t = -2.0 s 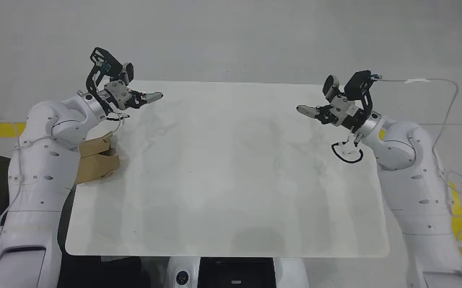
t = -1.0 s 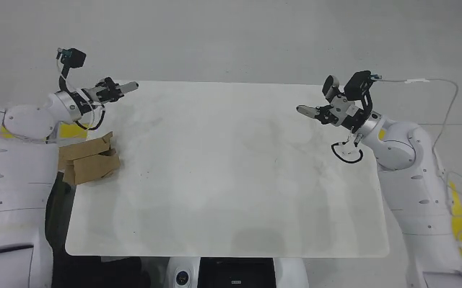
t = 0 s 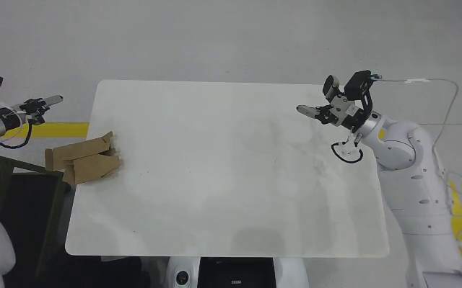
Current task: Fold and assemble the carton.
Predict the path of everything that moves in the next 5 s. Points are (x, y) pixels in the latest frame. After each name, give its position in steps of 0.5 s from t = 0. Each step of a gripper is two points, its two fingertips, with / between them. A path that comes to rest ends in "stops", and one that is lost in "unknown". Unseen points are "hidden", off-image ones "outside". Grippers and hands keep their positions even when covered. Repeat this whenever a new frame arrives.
brown cardboard carton: (86, 158) (86, 158) (87, 157) (92, 149) (107, 138) (135, 122) (163, 105) (196, 102) (230, 125) (232, 154) (229, 163)
robot's left gripper: (39, 115)/(61, 96) (30, 145)/(59, 130) (36, 154)/(66, 143) (56, 149)/(58, 148) (64, 116)/(65, 116) (83, 86)/(83, 86) (123, 77)/(123, 77) (169, 72)/(169, 72) (204, 98)/(204, 98) (214, 128)/(214, 128) (211, 137)/(211, 137)
robot's right gripper: (297, 110)/(322, 80) (297, 110)/(322, 80) (297, 110)/(322, 80) (297, 110)/(322, 80) (297, 110)/(322, 80) (297, 110)/(322, 80) (297, 110)/(322, 80) (297, 110)/(322, 80) (297, 110)/(322, 81) (275, 137)/(281, 102) (246, 159)/(245, 120)

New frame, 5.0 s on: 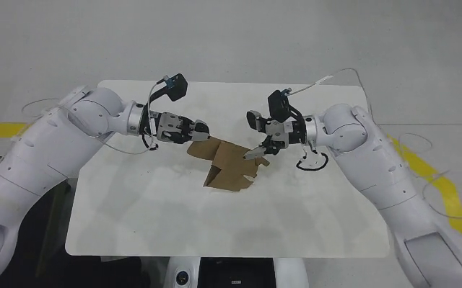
brown cardboard carton: (229, 163) (229, 164) (229, 165) (230, 158) (231, 137) (233, 111) (232, 100) (231, 104) (227, 113) (219, 115) (215, 114)
robot's left gripper: (211, 137)/(211, 137) (209, 137)/(209, 138) (210, 139)/(210, 140) (201, 112)/(200, 132) (184, 78)/(184, 104) (193, 99)/(196, 131) (204, 112)/(203, 140) (212, 130)/(212, 130) (206, 137)/(206, 137) (197, 142)/(197, 142) (194, 139)/(194, 140)
robot's right gripper: (246, 159)/(245, 120) (235, 166)/(234, 128) (224, 162)/(223, 147) (222, 152)/(222, 152) (234, 122)/(234, 122) (246, 91)/(246, 91) (243, 88)/(243, 88) (242, 90)/(242, 90) (236, 113)/(236, 102) (276, 110)/(272, 101) (279, 112)/(276, 102)

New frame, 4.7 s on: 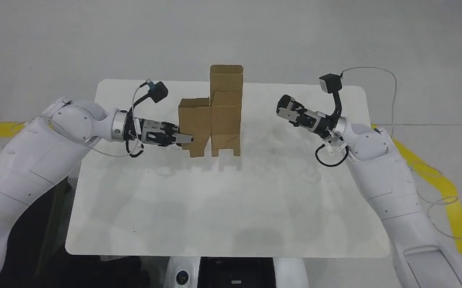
brown cardboard carton: (215, 114) (215, 114) (218, 121) (224, 132) (236, 156) (239, 157) (238, 158) (240, 138) (242, 120) stops
robot's left gripper: (194, 140)/(194, 140) (194, 139)/(194, 140) (194, 139)/(194, 140) (201, 153)/(201, 153) (210, 173)/(210, 174) (211, 174)/(211, 175) (210, 173)/(210, 173) (198, 133)/(198, 152) (203, 131)/(205, 147) (204, 132)/(203, 143) (205, 130)/(202, 140)
robot's right gripper: (279, 112)/(276, 102) (279, 112)/(276, 102) (279, 112)/(276, 102) (276, 118)/(273, 109) (272, 128)/(265, 120) (252, 142)/(250, 135) (249, 143)/(249, 142) (260, 124)/(260, 124) (255, 108)/(255, 108) stops

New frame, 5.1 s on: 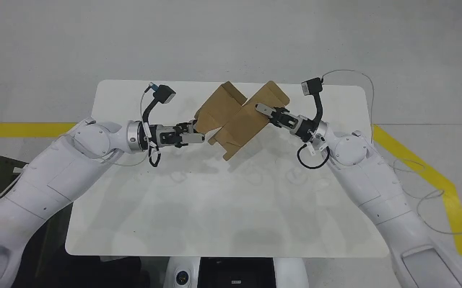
brown cardboard carton: (240, 117) (238, 119) (236, 120) (235, 120) (233, 125) (231, 131) (232, 138) (232, 144) (231, 150) stops
robot's left gripper: (206, 130)/(203, 139) (203, 127)/(202, 130) (204, 128)/(204, 129) (203, 129)/(203, 129) (204, 132)/(204, 132) (205, 139)/(205, 140) (211, 149)/(211, 150) (215, 153)/(215, 153) (217, 155)/(217, 156) stops
robot's right gripper: (255, 105)/(255, 105) (252, 108)/(252, 108) (250, 108)/(250, 108) (249, 109)/(249, 109) (271, 117)/(267, 115) (282, 122)/(277, 119) (263, 135)/(250, 127) (251, 142)/(242, 133) (246, 145)/(239, 137) stops

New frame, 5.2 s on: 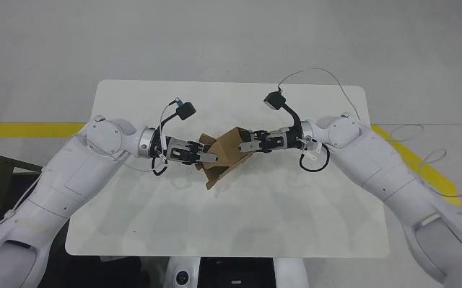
brown cardboard carton: (229, 152) (232, 151) (235, 151) (236, 150) (238, 150) (240, 154) (242, 156) (245, 156) (244, 148) (247, 147) (251, 148)
robot's left gripper: (219, 159)/(219, 159) (218, 159)/(218, 159) (218, 159)/(218, 159) (218, 160)/(218, 160) (220, 161)/(220, 161) (219, 164)/(219, 164) (219, 166)/(220, 166) (218, 161)/(219, 168) (212, 145)/(211, 158) (212, 138)/(212, 148) (209, 141)/(213, 151)
robot's right gripper: (241, 149)/(239, 141) (242, 143)/(240, 141) (242, 143)/(240, 141) (244, 143)/(241, 140) (242, 144)/(239, 142) (243, 150)/(240, 148) (237, 155)/(236, 153) (236, 154)/(236, 154) (235, 145)/(235, 145) (238, 142)/(238, 142) (244, 143)/(244, 142)

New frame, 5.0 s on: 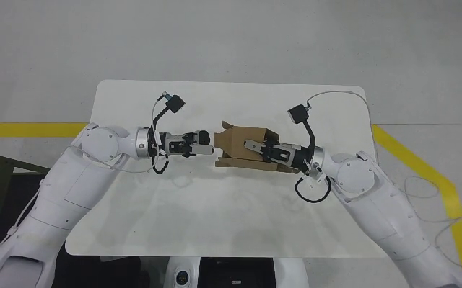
brown cardboard carton: (251, 148) (249, 152) (246, 156) (251, 155) (250, 154) (247, 152) (247, 153) (240, 162) (244, 157) (250, 143) (252, 134)
robot's left gripper: (209, 141)/(213, 151) (212, 140)/(215, 147) (217, 142)/(217, 146) (219, 145)/(217, 148) (229, 147)/(224, 150) (237, 149)/(234, 154) (228, 142)/(224, 145) (222, 138)/(217, 141) (221, 141)/(217, 144) (226, 149)/(220, 152) (231, 156)/(225, 159)
robot's right gripper: (244, 143)/(244, 142) (242, 146)/(242, 146) (238, 151)/(238, 151) (243, 150)/(243, 150) (242, 148)/(242, 148) (234, 148)/(234, 147) (241, 146)/(241, 146) (230, 161)/(230, 161) (237, 150)/(237, 150) (244, 137)/(244, 137) (245, 127)/(245, 127)

